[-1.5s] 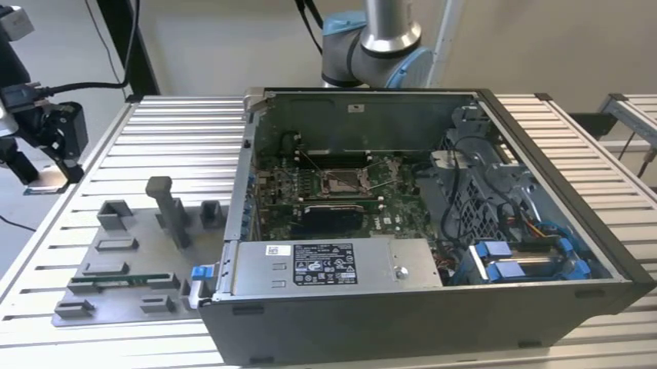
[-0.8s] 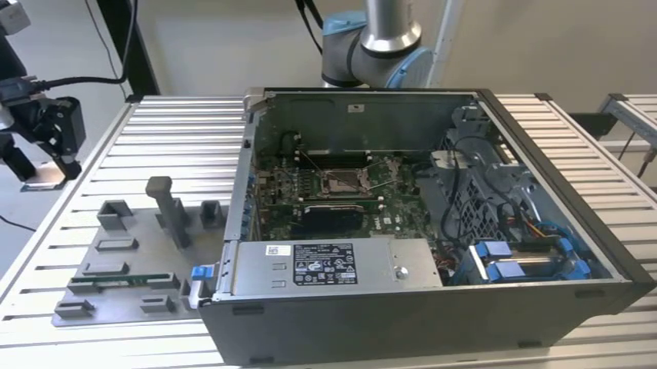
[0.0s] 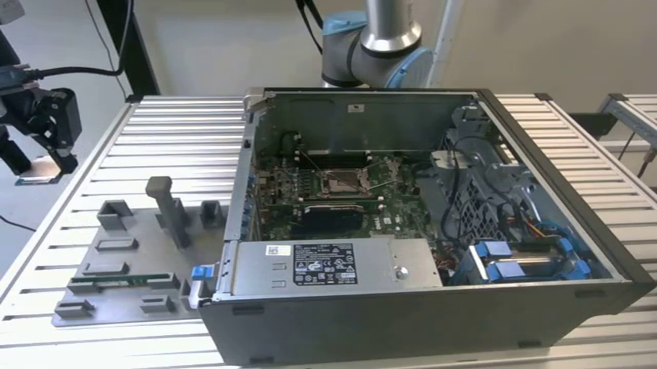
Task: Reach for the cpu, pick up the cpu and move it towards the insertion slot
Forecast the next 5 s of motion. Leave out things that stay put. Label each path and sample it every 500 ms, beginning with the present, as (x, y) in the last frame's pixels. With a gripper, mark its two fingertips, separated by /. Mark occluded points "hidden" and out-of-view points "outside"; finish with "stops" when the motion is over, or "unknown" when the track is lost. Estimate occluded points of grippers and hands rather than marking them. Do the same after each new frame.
square silver CPU chip: (42, 171) (40, 169) (38, 166) (36, 164) (35, 163) (33, 160) (31, 158) (32, 157) (37, 157) (44, 157) (50, 157)
gripper: (47, 166)/(47, 166) (45, 163)/(45, 163) (43, 160)/(43, 160) (42, 158)/(42, 158) (41, 158)/(41, 158) (40, 156)/(40, 156) (38, 152)/(38, 152) (39, 152)/(39, 152) (44, 152)/(44, 152) (50, 152)/(50, 152) (58, 152)/(58, 152)

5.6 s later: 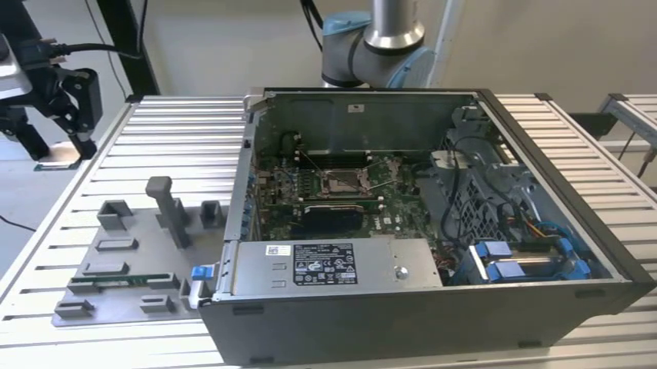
square silver CPU chip: (60, 156) (66, 156) (72, 155) (78, 155) (83, 155) (87, 155) (92, 155) (96, 155) (100, 154) (105, 154) (109, 154)
gripper: (68, 152)/(68, 152) (75, 152)/(75, 152) (81, 152)/(81, 152) (86, 152)/(86, 152) (91, 152)/(91, 152) (96, 153)/(96, 153) (100, 153)/(100, 153) (104, 153)/(104, 153) (108, 153)/(108, 153) (113, 153)/(113, 153) (117, 153)/(117, 153)

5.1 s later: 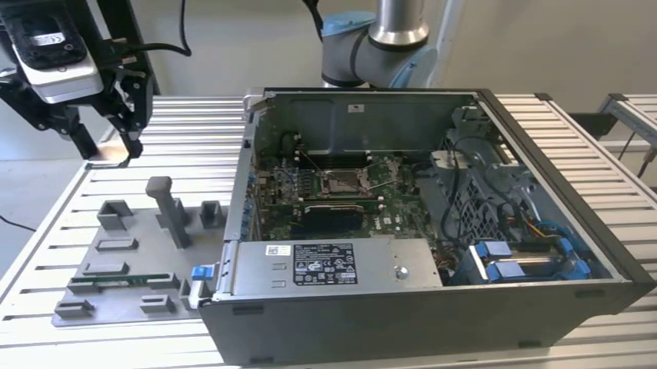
square silver CPU chip: (110, 154) (113, 154) (117, 154) (120, 154) (124, 154) (128, 154) (133, 154) (140, 153) (147, 153) (153, 153) (158, 153)
gripper: (117, 153)/(117, 153) (121, 153)/(121, 153) (125, 153)/(125, 153) (128, 153)/(128, 153) (131, 153)/(131, 153) (135, 153)/(135, 153) (142, 153)/(142, 153) (149, 153)/(149, 153) (155, 153)/(155, 153) (161, 153)/(161, 153) (167, 153)/(167, 153)

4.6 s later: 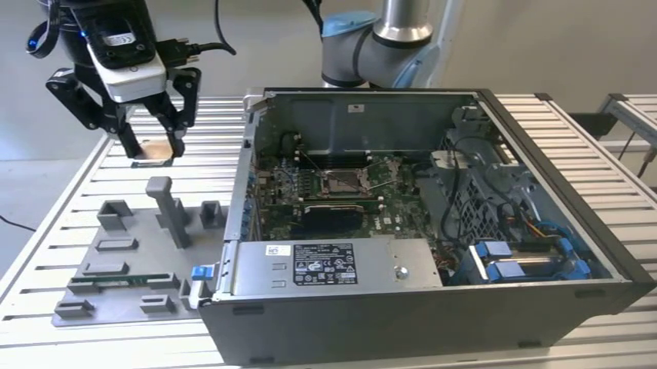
square silver CPU chip: (154, 153) (159, 153) (165, 153) (171, 152) (177, 152) (184, 152) (192, 152) (197, 152) (203, 151) (210, 151) (218, 151)
gripper: (162, 153)/(162, 153) (168, 153)/(168, 153) (173, 153)/(173, 153) (180, 153)/(180, 153) (186, 153)/(186, 153) (192, 153)/(192, 153) (198, 153)/(198, 153) (205, 154)/(205, 154) (212, 154)/(212, 154) (219, 154)/(219, 154) (226, 154)/(226, 154)

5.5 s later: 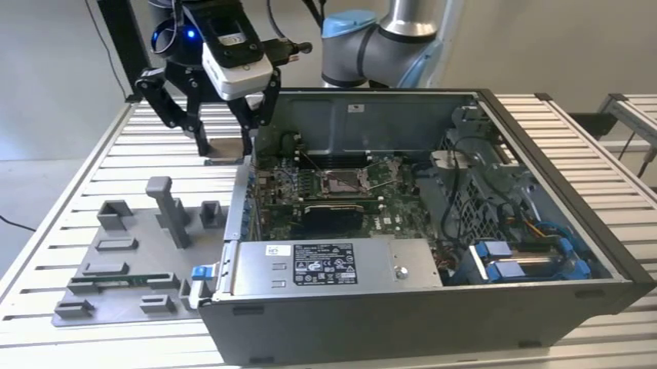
square silver CPU chip: (225, 151) (232, 151) (239, 151) (245, 150) (251, 150) (258, 150) (265, 150) (272, 150) (278, 149) (284, 149) (291, 149)
gripper: (232, 154)/(232, 154) (238, 154)/(238, 154) (244, 154)/(244, 154) (251, 154)/(251, 154) (257, 154)/(257, 154) (263, 154)/(263, 154) (270, 154)/(270, 154) (276, 154)/(276, 154) (282, 154)/(282, 154) (288, 154)/(288, 154) (293, 154)/(293, 154)

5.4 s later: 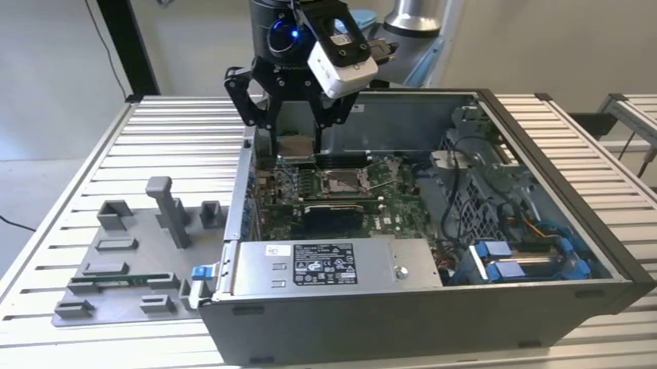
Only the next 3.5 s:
square silver CPU chip: (296, 149) (306, 149) (317, 149) (333, 148) (346, 147) (352, 147) stops
gripper: (298, 154)/(298, 154) (304, 154)/(304, 154) (318, 154)/(318, 154) (333, 154)/(333, 154) (347, 153)/(347, 153) stops

